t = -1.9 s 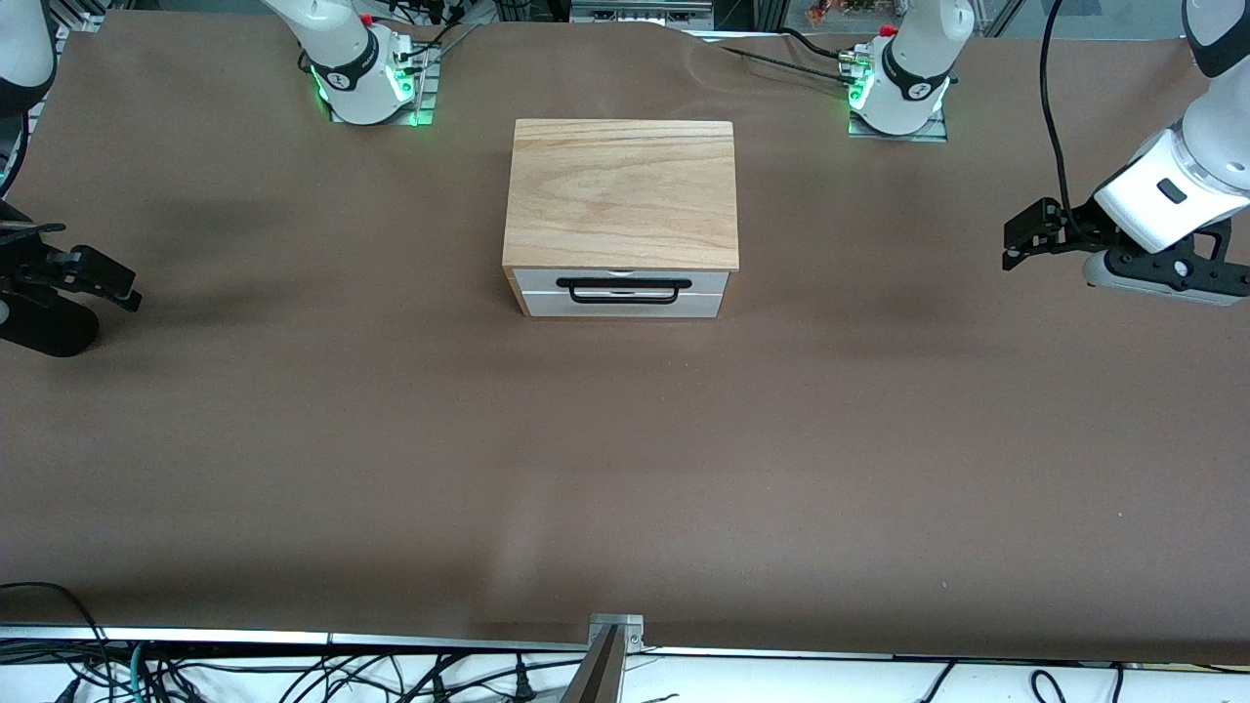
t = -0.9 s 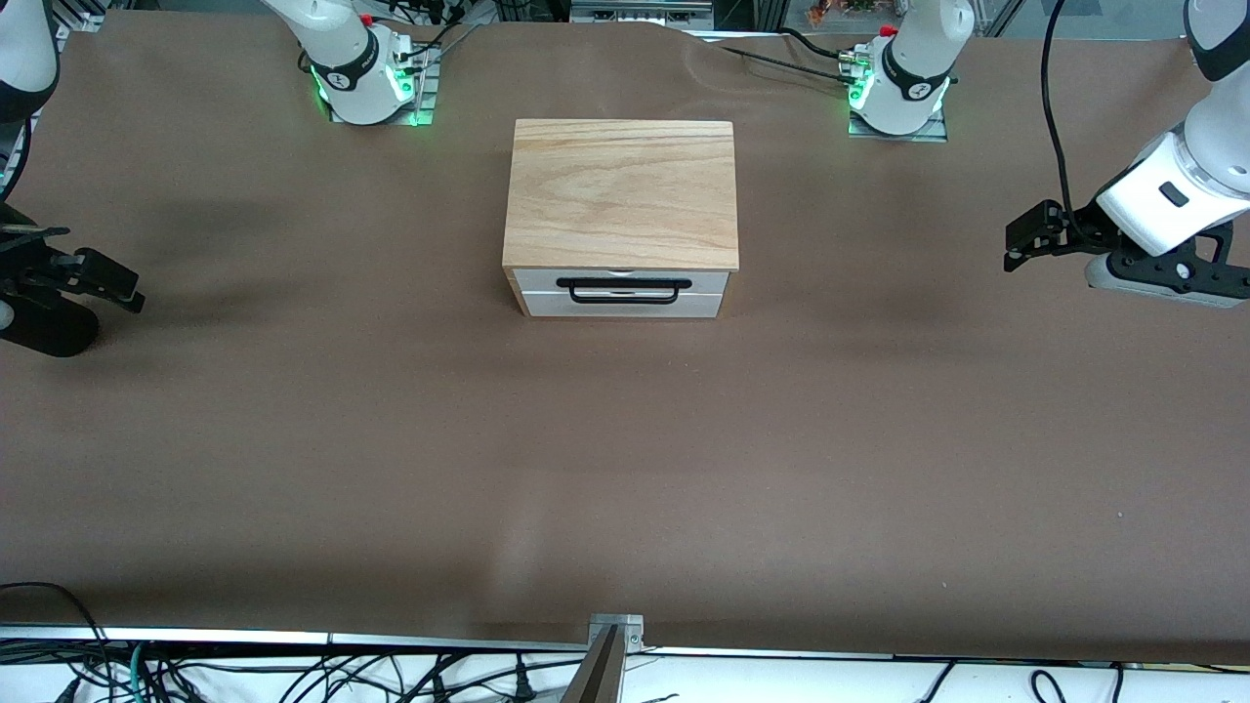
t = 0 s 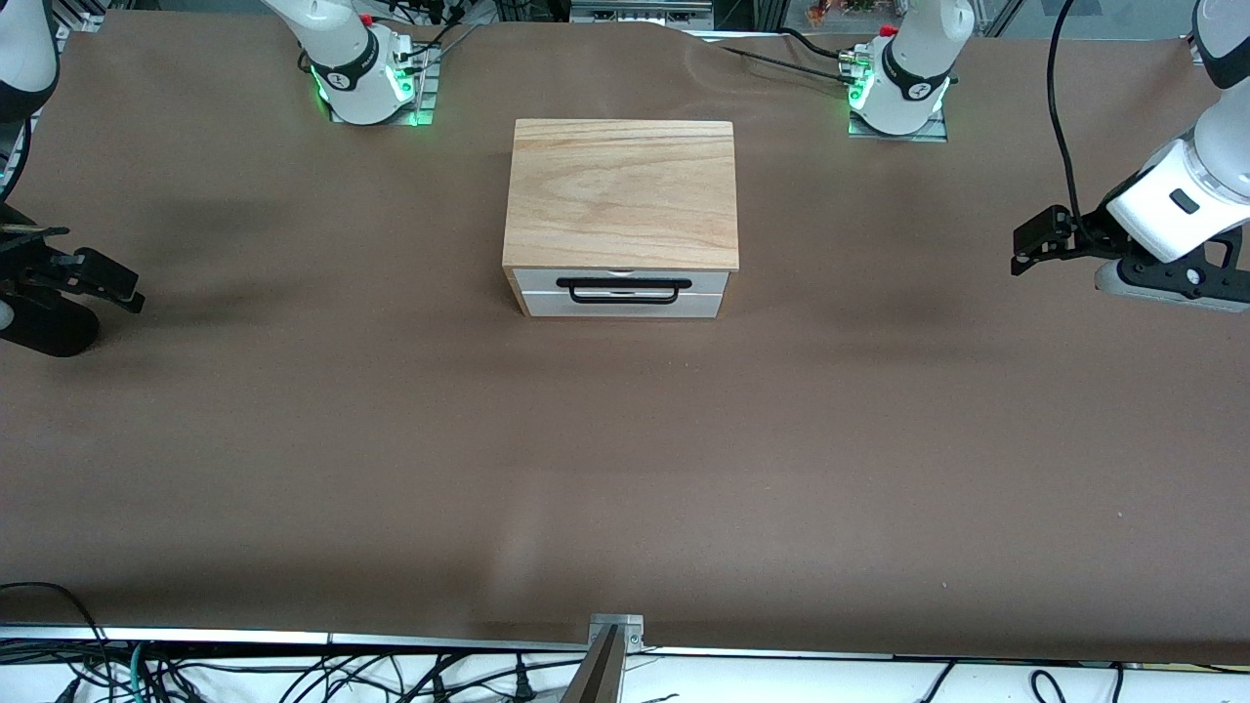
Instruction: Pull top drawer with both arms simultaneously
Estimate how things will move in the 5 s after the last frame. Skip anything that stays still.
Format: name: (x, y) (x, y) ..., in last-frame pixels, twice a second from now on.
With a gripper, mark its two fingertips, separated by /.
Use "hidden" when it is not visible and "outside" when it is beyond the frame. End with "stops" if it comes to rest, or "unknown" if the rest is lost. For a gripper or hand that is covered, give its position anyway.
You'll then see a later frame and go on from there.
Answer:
robot's left gripper: (1015, 268)/(1092, 280) (1016, 268)/(1092, 280) (1016, 268)/(1093, 280) (944, 260)/(1006, 278) (829, 263)/(867, 291) (795, 298)/(811, 328) (761, 309)/(770, 338) (684, 300)/(687, 324) (669, 300)/(671, 313) stops
robot's right gripper: (60, 302)/(137, 306) (74, 305)/(150, 308) (187, 330)/(247, 328) (303, 346)/(338, 342) (395, 345)/(404, 337) (462, 332)/(460, 321) (523, 319)/(520, 303) (554, 301)/(547, 280) (574, 297)/(565, 276) (583, 293)/(577, 279) (586, 296)/(581, 281)

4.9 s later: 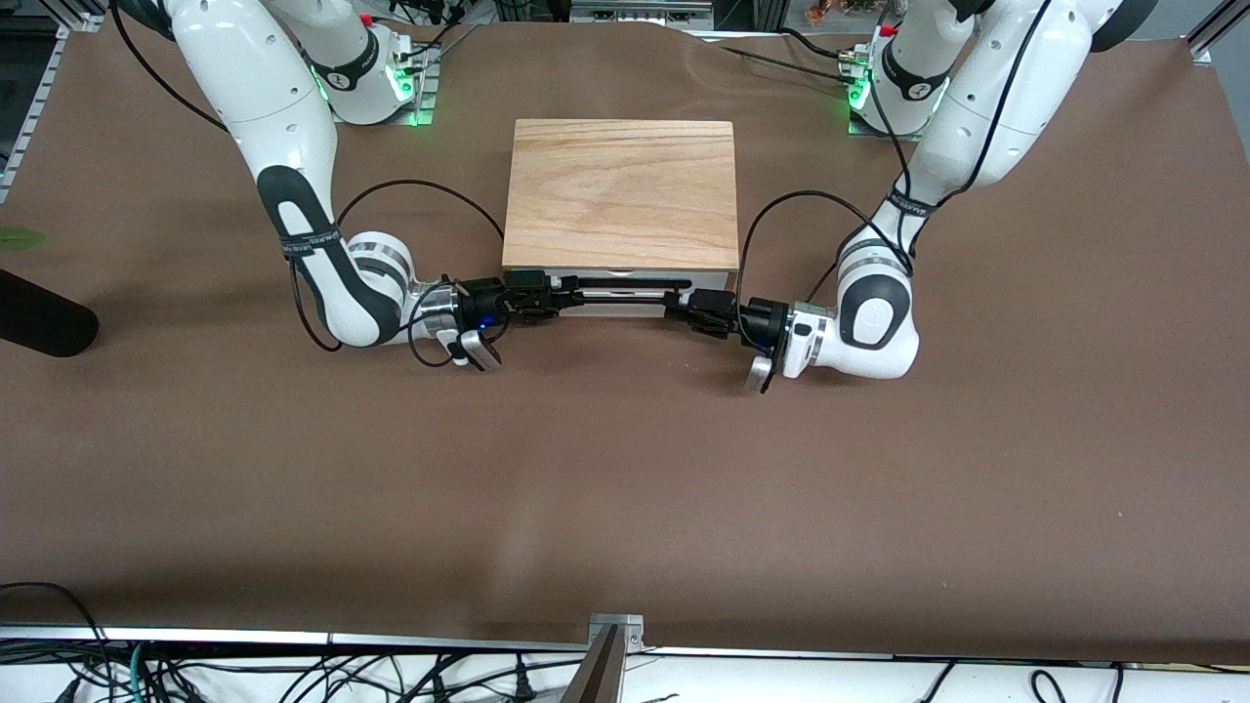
white-fronted wooden drawer with black handle: (621, 223) (621, 223) (621, 223) (621, 224) (621, 226) (621, 238) (619, 257) (617, 279) (615, 298) stops
robot's left gripper: (664, 298)/(666, 310) (661, 298)/(661, 305) (661, 299)/(661, 302) (661, 299)/(661, 303) (661, 301)/(661, 305) (660, 313)/(660, 317) (658, 338)/(658, 341) (656, 361)/(656, 363) (655, 380)/(656, 383) stops
robot's right gripper: (586, 295)/(581, 279) (587, 298)/(582, 284) (591, 296)/(588, 288) (591, 295)/(589, 290) (590, 296)/(589, 291) (588, 310)/(587, 305) (586, 333)/(584, 328) (583, 355)/(581, 351) (581, 375)/(580, 371) (548, 427)/(547, 425) (540, 440)/(539, 437)

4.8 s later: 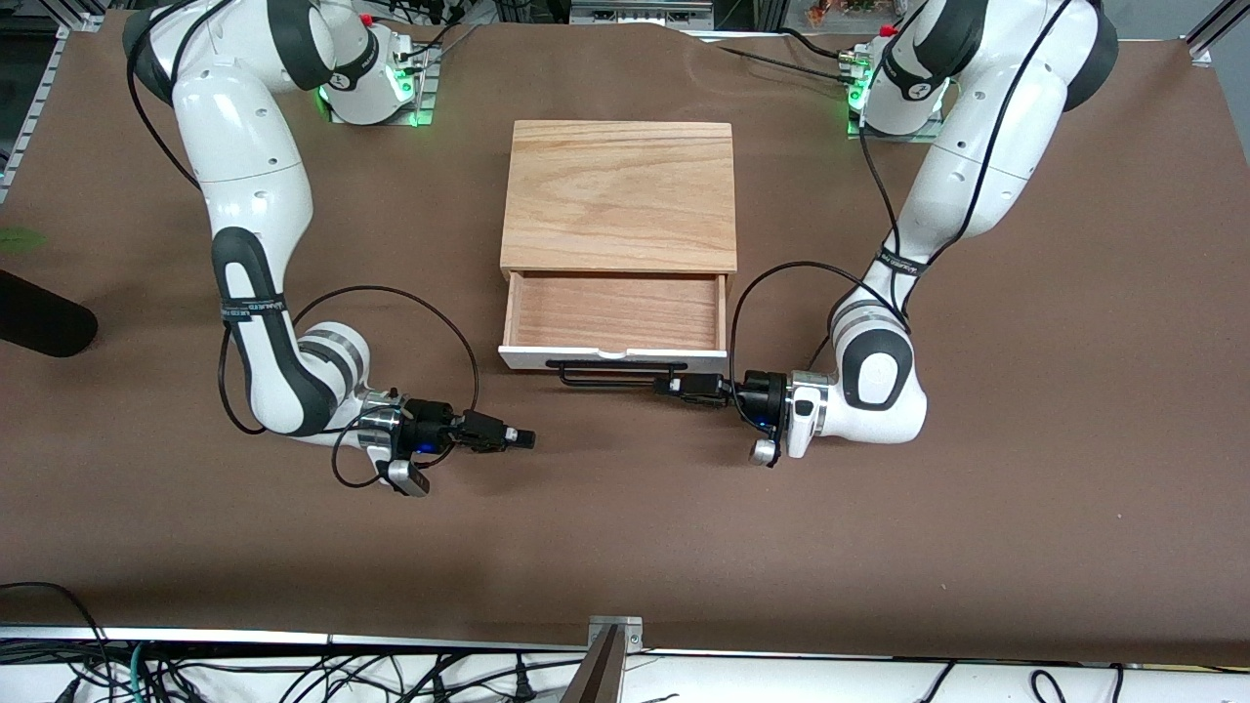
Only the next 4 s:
robot's left gripper: (655, 383)/(656, 386) (638, 382)/(643, 388) (647, 379)/(657, 392) (671, 390)/(692, 408) (721, 403)/(748, 426) (763, 398)/(804, 426) (825, 369)/(882, 395) (901, 306)/(975, 325) (969, 272)/(1048, 283)
robot's right gripper: (539, 439)/(538, 437) (527, 447)/(526, 436) (486, 465)/(491, 445) (459, 494)/(477, 478) (453, 504)/(479, 494) (363, 494)/(410, 494) (243, 453)/(302, 451) (110, 392)/(178, 394) (31, 302)/(111, 305)

